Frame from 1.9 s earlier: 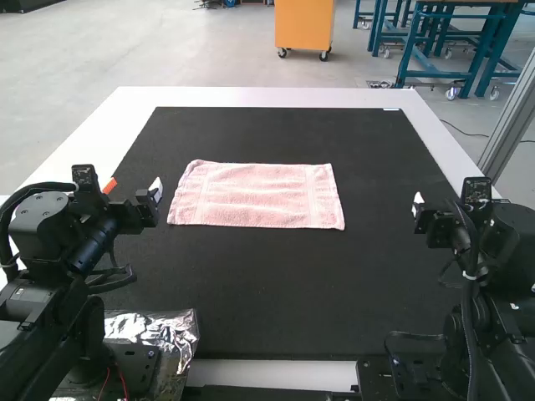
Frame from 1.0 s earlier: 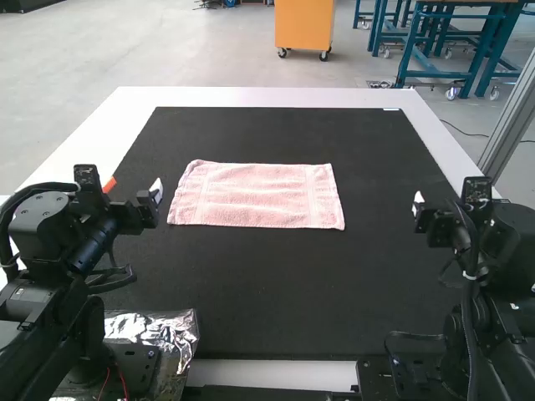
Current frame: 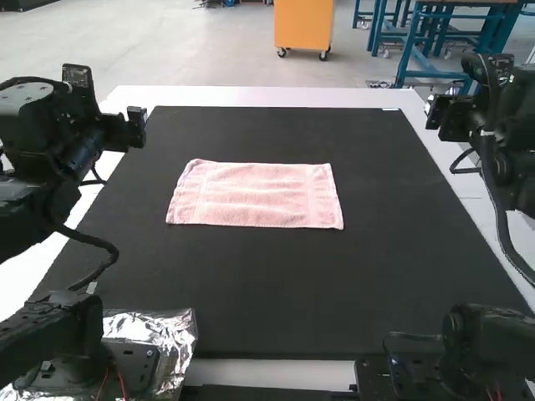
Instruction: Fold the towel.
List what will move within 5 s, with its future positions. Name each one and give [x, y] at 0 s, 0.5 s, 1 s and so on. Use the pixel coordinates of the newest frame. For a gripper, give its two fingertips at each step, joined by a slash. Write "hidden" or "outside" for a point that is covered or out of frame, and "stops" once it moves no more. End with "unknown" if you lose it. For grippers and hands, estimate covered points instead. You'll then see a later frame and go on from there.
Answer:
robot's left gripper: [91, 102]/[142, 105] [127, 156]/[167, 159] [143, 175]/[177, 175] [158, 171]/[190, 170] [164, 169]/[195, 169] [164, 174]/[195, 174] [165, 171]/[196, 171] [167, 174]/[195, 174] [186, 173]/[186, 173] [185, 175]/[185, 175] [175, 157]/[175, 157]
robot's right gripper: [434, 102]/[485, 99] [374, 157]/[410, 155] [351, 168]/[383, 164] [343, 174]/[373, 170] [326, 178]/[354, 173] [323, 175]/[349, 170] [320, 177]/[347, 171] [320, 179]/[346, 174] [324, 180]/[324, 180] [324, 179]/[324, 179] [323, 170]/[323, 170]

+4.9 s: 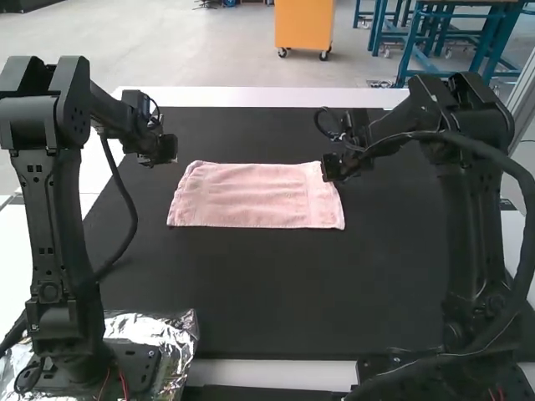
pink towel: [257, 195] [257, 195] [257, 195] [257, 195] [257, 194] [256, 194] [256, 193] [258, 195] [259, 198] [258, 204] [257, 212]
robot's left gripper: [175, 160]/[175, 160] [176, 156]/[176, 156] [168, 155]/[192, 151] [171, 170]/[199, 167] [173, 178]/[186, 176] [184, 175]/[184, 175] [194, 162]/[194, 162] [187, 169]/[188, 169] [178, 170]/[179, 170] [165, 178]/[165, 178] [164, 203]/[165, 203]
robot's right gripper: [323, 175]/[323, 174] [323, 171]/[324, 171] [323, 170]/[324, 170] [323, 170]/[323, 170] [323, 168]/[323, 168] [323, 173]/[323, 173] [325, 174]/[326, 174] [327, 161]/[327, 161] [336, 170]/[336, 170] [340, 182]/[340, 182] [343, 205]/[344, 205]

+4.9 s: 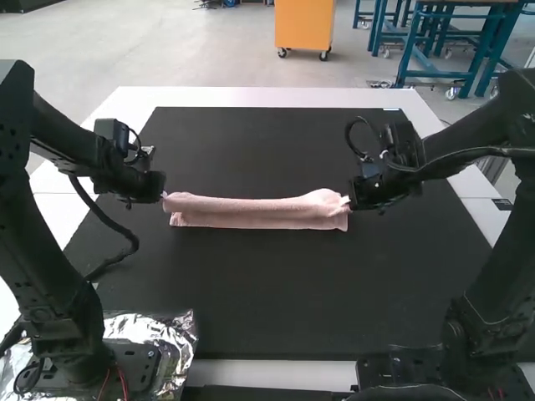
pink towel: [257, 211] [257, 213] [257, 214] [256, 214] [250, 213] [245, 212] [238, 211] [226, 210] [218, 210] stops
robot's left gripper: [164, 197]/[164, 197] [151, 206]/[174, 206] [140, 187]/[174, 183] [140, 185]/[174, 180] [142, 186]/[175, 182] [139, 176]/[173, 172] [128, 169]/[162, 165] [123, 167]/[158, 163] [123, 169]/[158, 164] [123, 167]/[158, 163] [118, 168]/[154, 163]
robot's right gripper: [343, 202]/[343, 202] [333, 213]/[360, 208] [333, 216]/[360, 212] [328, 210]/[354, 206] [336, 215]/[336, 215] [330, 185]/[330, 185] [278, 189]/[278, 189] [236, 189]/[236, 189] [210, 194]/[210, 194] [188, 194]/[201, 190] [187, 178]/[196, 176]

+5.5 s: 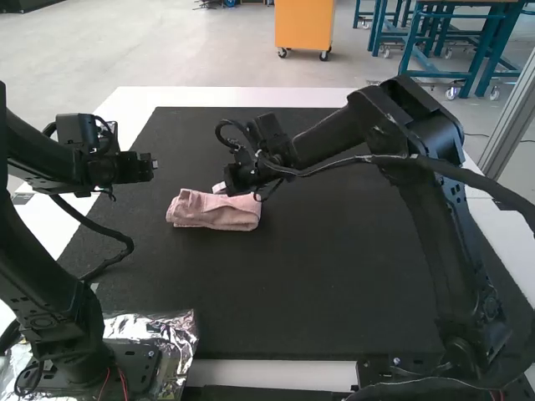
robot's left gripper: [118, 168]/[154, 163] [118, 167]/[154, 162] [118, 168]/[154, 163] [113, 157]/[150, 153] [121, 101]/[160, 100] [117, 40]/[162, 39] outside outside/[58, 30] [47, 95]/[112, 102] [78, 175]/[128, 168] [86, 195]/[129, 180]
robot's right gripper: [215, 189]/[215, 189] [202, 196]/[202, 196] [188, 209]/[188, 209] [187, 213]/[187, 213] [205, 109]/[232, 108] outside outside outside [464, 107]/[531, 107] [434, 171]/[485, 176] [425, 192]/[474, 197]

